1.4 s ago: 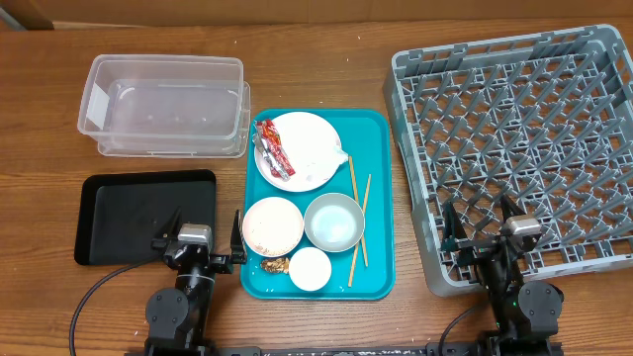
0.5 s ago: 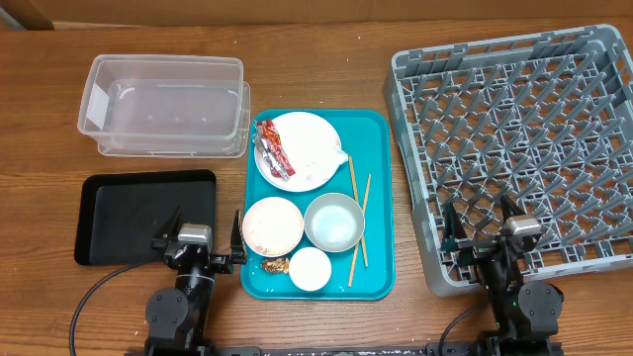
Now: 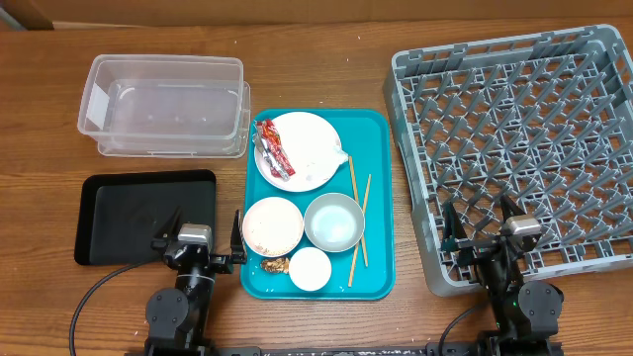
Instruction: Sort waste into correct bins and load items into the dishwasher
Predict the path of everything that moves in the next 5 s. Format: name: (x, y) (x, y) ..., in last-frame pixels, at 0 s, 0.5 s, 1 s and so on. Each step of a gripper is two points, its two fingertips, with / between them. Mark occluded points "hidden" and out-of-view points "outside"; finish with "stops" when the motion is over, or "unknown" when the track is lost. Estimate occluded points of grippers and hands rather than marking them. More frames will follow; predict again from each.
red snack wrapper: (273, 149) (273, 149) (273, 149) (273, 149) (273, 149) (273, 149) (273, 149) (273, 149) (275, 148) (283, 141) (263, 69)
robot's left gripper: (182, 207)/(236, 213) (182, 207)/(236, 213) (182, 207)/(236, 213) (182, 207)/(236, 213) (182, 208)/(235, 211) (187, 179)/(241, 183) (192, 174)/(246, 176) (198, 153)/(250, 151) (253, 152)/(293, 153) (280, 160)/(280, 160) (257, 100)/(257, 100)
robot's right gripper: (449, 204)/(501, 196) (449, 204)/(501, 196) (449, 204)/(501, 196) (449, 204)/(501, 196) (456, 199)/(507, 195) (463, 177)/(516, 180) stops

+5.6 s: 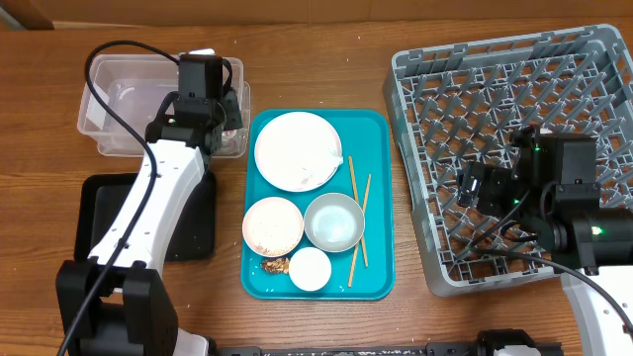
crumpled white napkin: (311, 158) (311, 158) (302, 150) (261, 110) (219, 69) hidden hidden (162, 119) stops
white cup: (310, 269) (310, 269) (310, 269) (310, 269) (310, 269) (310, 269) (310, 269) (310, 269) (310, 269) (315, 267) (339, 261)
robot's left gripper: (204, 104)/(228, 101) (285, 135)/(313, 139) (296, 169)/(308, 170) (295, 153)/(295, 153) (216, 76)/(216, 76) (172, 82)/(192, 78) (211, 129)/(240, 125) (257, 182)/(287, 186) (280, 245)/(305, 253) (296, 262)/(301, 264) (314, 266)/(314, 266)

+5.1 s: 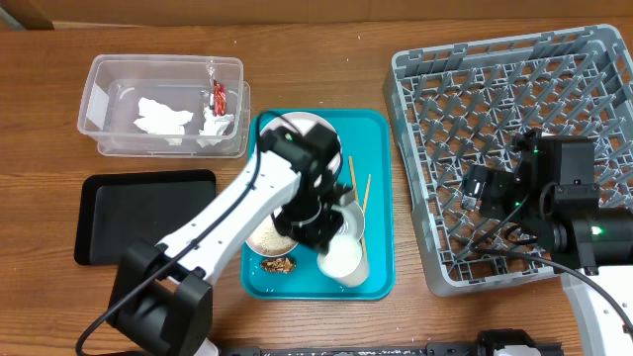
white cup: (343, 260) (370, 133) (395, 137) (402, 147) (405, 150) (407, 147) (406, 145) (415, 144) (489, 146) (562, 149) hidden
robot's left gripper: (324, 256)/(324, 257) (348, 127)/(348, 127) (371, 137)/(371, 137) (389, 149)/(389, 149) (391, 145)/(391, 145) (392, 143)/(392, 143) (392, 143)/(392, 143) (391, 141)/(391, 141) (366, 145)/(379, 145) (245, 145)/(276, 144) (232, 142)/(264, 141)
robot's right gripper: (465, 182)/(520, 193) (445, 134)/(490, 137) (407, 158)/(424, 142) (409, 157)/(416, 140) (409, 162)/(416, 142) (409, 163)/(415, 146) (404, 164)/(410, 149) (404, 160)/(410, 145) (411, 157)/(429, 151) (507, 140)/(540, 152) (628, 177)/outside

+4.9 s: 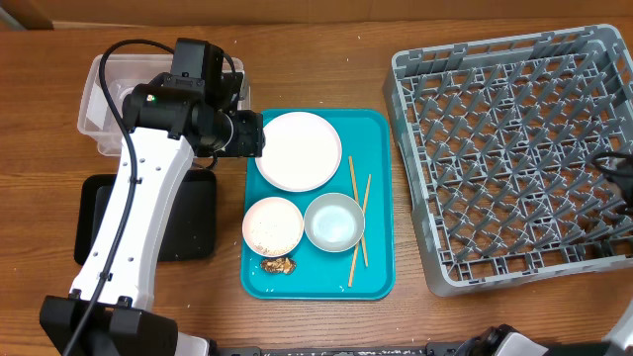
white cup: hidden (620, 201) (617, 203) (617, 203) (617, 203) (618, 202) (620, 195) (618, 188) hidden hidden hidden
robot's right gripper: (621, 172)/outside (617, 180)/outside (606, 162)/(631, 208) (622, 190)/(622, 190) (631, 200)/(631, 200) (625, 206)/(626, 206) outside outside (593, 155)/(606, 172) (473, 199)/(488, 207) (444, 228)/(458, 233)

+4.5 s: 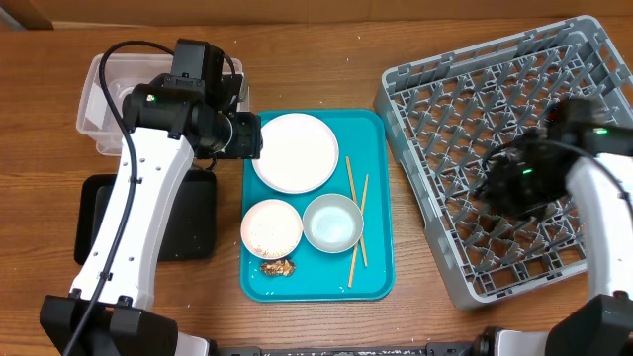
pale grey bowl: (332, 222) (332, 222) (332, 222) (332, 222) (332, 222) (332, 222) (332, 222) (336, 214) (339, 205) (449, 122) (548, 66)
robot's right gripper: (473, 199)/(488, 207) (444, 228)/(458, 233) (433, 219)/(447, 224) (423, 205)/(437, 210) (428, 199)/(450, 205) (400, 178)/(425, 178) (359, 219)/(380, 215) (357, 226)/(368, 224) (370, 203)/(370, 203) (511, 102)/(512, 102) outside

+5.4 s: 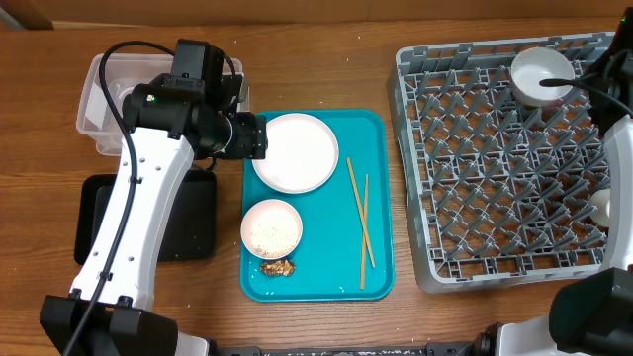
pale grey bowl: (541, 76) (541, 78) (549, 75) (590, 60) hidden hidden hidden (582, 115) hidden hidden (561, 129)
robot's right gripper: (630, 74)/(630, 74) (556, 65)/(579, 80) (558, 92)/(570, 105) (596, 83)/(596, 84) outside outside outside (593, 125)/(603, 128) (553, 135)/(575, 140) (441, 128)/(467, 135) (365, 187)/(392, 183)

